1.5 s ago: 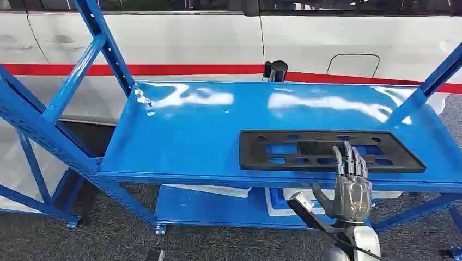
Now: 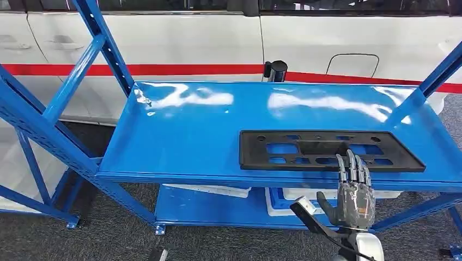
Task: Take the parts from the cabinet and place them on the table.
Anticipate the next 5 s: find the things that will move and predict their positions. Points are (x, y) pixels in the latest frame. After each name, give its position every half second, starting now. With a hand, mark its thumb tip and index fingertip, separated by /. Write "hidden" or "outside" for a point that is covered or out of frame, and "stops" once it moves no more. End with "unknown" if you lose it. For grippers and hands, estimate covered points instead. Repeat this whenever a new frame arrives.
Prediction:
black license plate holder: (327, 151) (327, 151) (327, 151) (327, 151) (327, 151) (327, 151) (329, 152) (332, 155) (336, 158) (338, 152) (340, 141)
right robot hand: (319, 193)/(338, 154) (325, 192)/(347, 153) (332, 191)/(355, 152) (328, 187)/(350, 147) (322, 185)/(341, 144) (316, 182)/(334, 141) (316, 177)/(329, 142) (319, 173)/(326, 148) (322, 169)/(324, 154) (325, 162)/(325, 151) (329, 152)/(328, 143)

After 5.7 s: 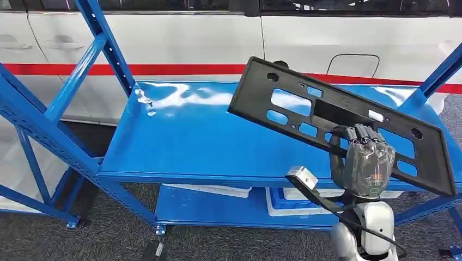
black license plate holder: (342, 125) (344, 125) (343, 126) (342, 125) (345, 124) (348, 126) (344, 126) (343, 131) (347, 136) stops
right robot hand: (335, 138)/(332, 130) (341, 142)/(339, 135) (343, 147)/(341, 140) (345, 150)/(343, 143) (350, 152)/(348, 144) (354, 153)/(353, 146) (349, 154)/(349, 148) (346, 158)/(346, 152) (349, 162)/(350, 156) (354, 164)/(355, 158) (352, 163)/(354, 157)

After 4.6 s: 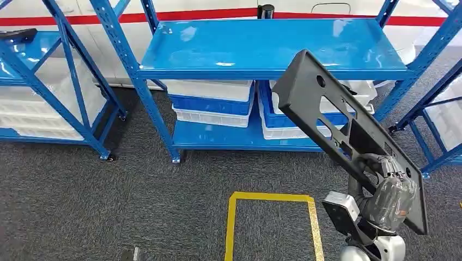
black license plate holder: (354, 139) (349, 138) (350, 137) (347, 138) (350, 142) (345, 141) (337, 137) (332, 129) stops
right robot hand: (355, 164)/(357, 158) (352, 163)/(353, 156) (353, 162)/(355, 156) (352, 164)/(355, 158) (357, 169)/(360, 163) (353, 168)/(356, 162) (347, 165)/(349, 158) (343, 158)/(347, 152) stops

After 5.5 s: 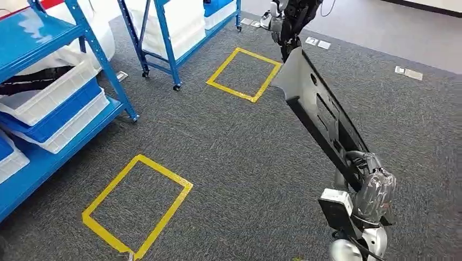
black license plate holder: (332, 131) (338, 141) (336, 144) (332, 143) (328, 143) (335, 146) (339, 144) (344, 145) (348, 144) (350, 145) (353, 145)
right robot hand: (343, 162)/(346, 155) (347, 169)/(350, 163) (344, 172)/(346, 166) (340, 171)/(343, 165) (337, 171)/(340, 164) (344, 173)/(347, 167) (347, 172)/(351, 165) (353, 172)/(357, 166) (357, 172)/(360, 166) (359, 173)/(362, 166) (361, 170)/(363, 163)

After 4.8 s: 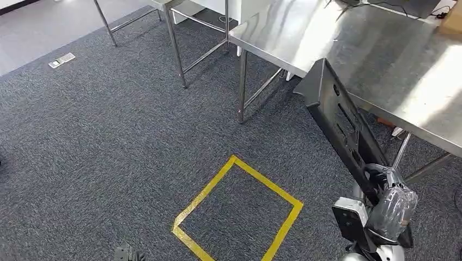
black license plate holder: (354, 147) (353, 140) (362, 133) (364, 133) (357, 134) (349, 134) (339, 131) (333, 125) (326, 119) (325, 111) (327, 101)
right robot hand: (362, 174)/(365, 168) (361, 163)/(362, 156) (369, 156)/(370, 147) (371, 156)/(373, 148) (364, 155)/(366, 147) (358, 154)/(359, 147) (348, 152)/(349, 144) (343, 146)/(344, 138) (335, 142)/(336, 135) (331, 131)/(331, 123) (329, 114)/(328, 106)

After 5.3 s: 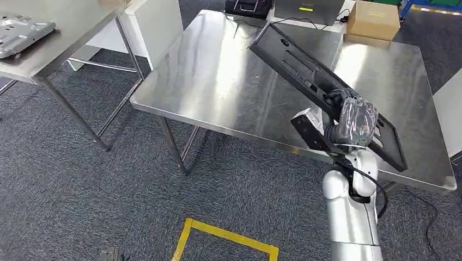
black license plate holder: (328, 96) (334, 87) (339, 90) (342, 94) (341, 100) (348, 108) (357, 124) (354, 136) (349, 138) stops
right robot hand: (328, 104)/(326, 96) (332, 91)/(330, 82) (335, 91)/(333, 82) (337, 94)/(336, 84) (335, 99)/(334, 90) (340, 106)/(339, 96) (348, 120)/(349, 110) (342, 132)/(344, 122) (338, 134)/(349, 118) (336, 135)/(350, 115) (336, 134)/(346, 113)
left robot hand: (128, 259)/(122, 255) (130, 256)/(122, 251) (131, 254)/(123, 247) (132, 252)/(124, 244) (129, 252)/(121, 244) (131, 253)/(123, 245) (130, 252)/(122, 245) (128, 255)/(121, 247) (132, 250)/(124, 250) (138, 250)/(126, 252) (144, 254)/(128, 252)

